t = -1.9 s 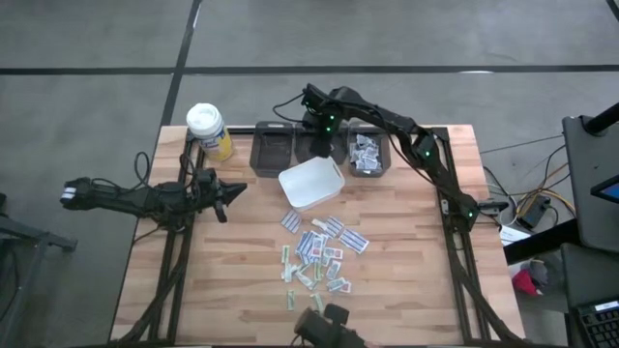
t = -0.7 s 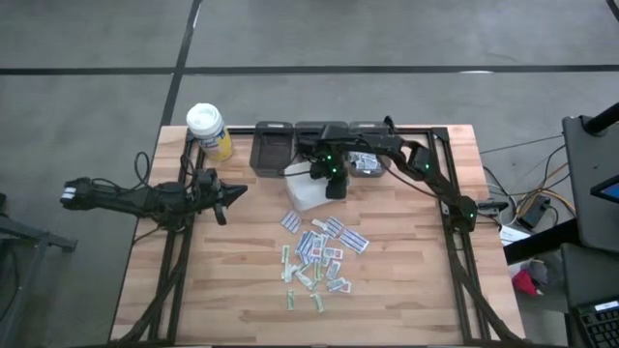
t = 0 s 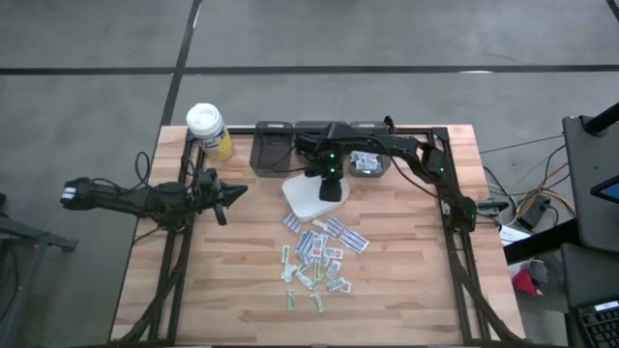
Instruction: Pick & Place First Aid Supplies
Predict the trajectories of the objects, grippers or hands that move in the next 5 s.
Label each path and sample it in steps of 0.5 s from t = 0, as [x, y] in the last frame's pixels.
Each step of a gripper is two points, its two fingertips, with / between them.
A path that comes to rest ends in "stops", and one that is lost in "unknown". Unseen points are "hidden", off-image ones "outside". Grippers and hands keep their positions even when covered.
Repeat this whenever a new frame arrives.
white plastic tray: [315, 193] [317, 192] [318, 190] [318, 189] [316, 186] [316, 181] stops
blue striped bandage packet: [292, 222] [293, 222] [293, 222] [294, 222] [293, 217] [293, 207] hidden hidden hidden hidden hidden
robot's left gripper: [248, 188]/[248, 188] [249, 192]/[249, 192] [247, 195]/[247, 195] [247, 198]/[247, 198] [247, 199]/[247, 199] [247, 199]/[247, 199] [247, 199]/[247, 199] [227, 191]/[227, 191] [227, 196]/[227, 196] [228, 198]/[228, 198] [244, 204]/[244, 204]
robot's right gripper: [331, 192]/[331, 191] [302, 208]/[301, 207] [302, 226]/[302, 225] [294, 225]/[294, 224] [293, 218]/[293, 217] [292, 204]/[292, 202] [279, 205]/[279, 203] [274, 222]/[275, 216] [275, 216]/[278, 208] [274, 216]/[277, 210] [293, 198]/[293, 198]

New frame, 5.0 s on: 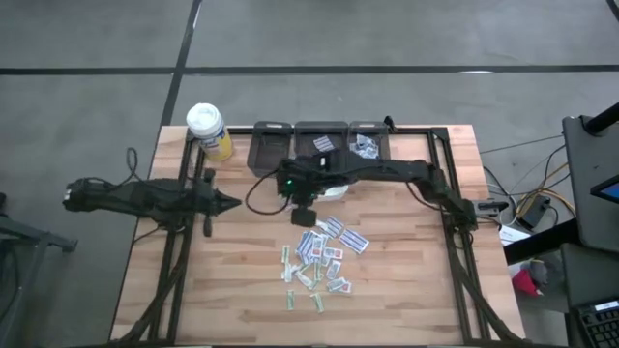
robot's left gripper: [244, 204]/[244, 204] [272, 203]/[272, 203] [284, 205]/[284, 205] [283, 202]/[288, 203] [283, 197]/[288, 197] [283, 199]/[289, 199] [280, 204]/[286, 205] [279, 210]/[281, 210] [281, 204]/[281, 204] [282, 199]/[282, 199] [280, 202]/[287, 202]
robot's right gripper: [293, 198]/[293, 198] [314, 175]/[314, 175] [350, 163]/[350, 163] [370, 164]/[370, 164] stops

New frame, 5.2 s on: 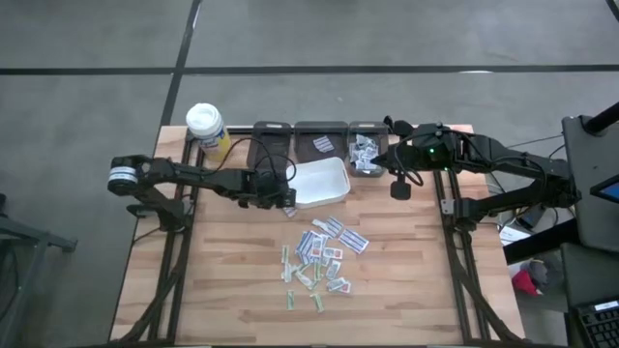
blue striped bandage packet: [288, 207] [288, 207] [288, 207] hidden [294, 158] [304, 138] [321, 132] [329, 141] [329, 148] stops
robot's left gripper: [281, 201]/[288, 200] [285, 207]/[292, 206] [286, 204]/[286, 204] [280, 187]/[280, 187] [287, 176]/[287, 176] [298, 131]/[298, 131] [321, 131]/[321, 131] [322, 129]/[328, 132] [310, 183]/[313, 191] [309, 225]/[312, 232] [315, 229]/[315, 237]

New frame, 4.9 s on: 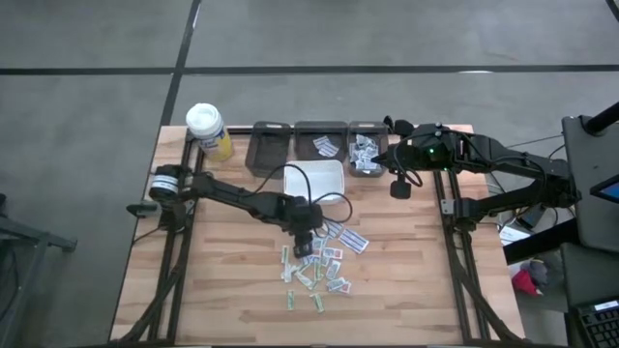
blue striped bandage packet: hidden hidden hidden hidden hidden hidden [315, 238] [318, 207] [320, 141] [323, 144] [324, 145]
robot's left gripper: [315, 229]/[316, 237] [316, 225]/[316, 233] [317, 229]/[317, 238] [318, 231]/[318, 236] [318, 235]/[318, 238] [318, 236]/[318, 236] [317, 222]/[317, 222] [322, 191]/[322, 191] [303, 120]/[303, 120] [316, 133]/[316, 133] [315, 126]/[321, 130]

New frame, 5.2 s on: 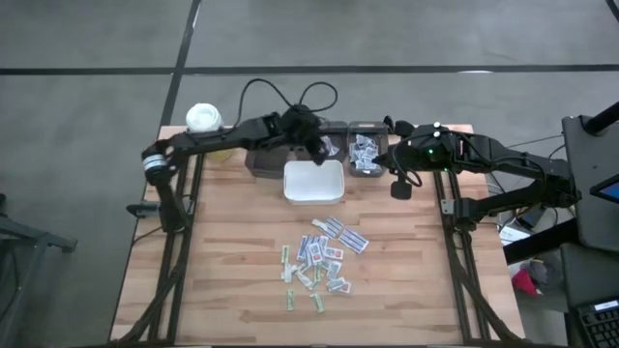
blue striped bandage packet: [332, 227] [332, 227] [332, 227] [332, 227] hidden hidden [334, 227] hidden hidden hidden [344, 217]
robot's left gripper: [319, 135]/[325, 142] [342, 186]/[343, 196] [341, 211]/[341, 221] [340, 221]/[339, 230] [339, 229]/[338, 234] [338, 231]/[337, 232] [340, 222]/[340, 227] [342, 227]/[341, 235] [341, 231]/[341, 231] [355, 220]/[355, 220] [340, 165]/[340, 165]

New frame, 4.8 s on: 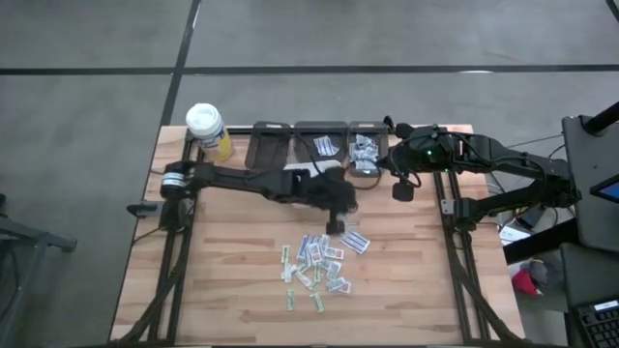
blue striped bandage packet: [344, 217] hidden [320, 148] [319, 150] stops
robot's left gripper: [355, 198]/[355, 198] [323, 130]/[323, 130] [323, 136]/[323, 136] [326, 134]/[329, 140] [348, 192]/[349, 201] [323, 229]/[328, 236] [309, 238]/[311, 246] [314, 227]/[315, 235] [313, 229]/[315, 237] [315, 231]/[316, 236] [319, 230]/[319, 234]
robot's right gripper: [375, 165]/[375, 165] [375, 164]/[375, 164] [375, 163]/[375, 163] [376, 164]/[376, 164] [394, 177]/[394, 177] [394, 190]/[394, 190] [388, 190]/[388, 190] stops

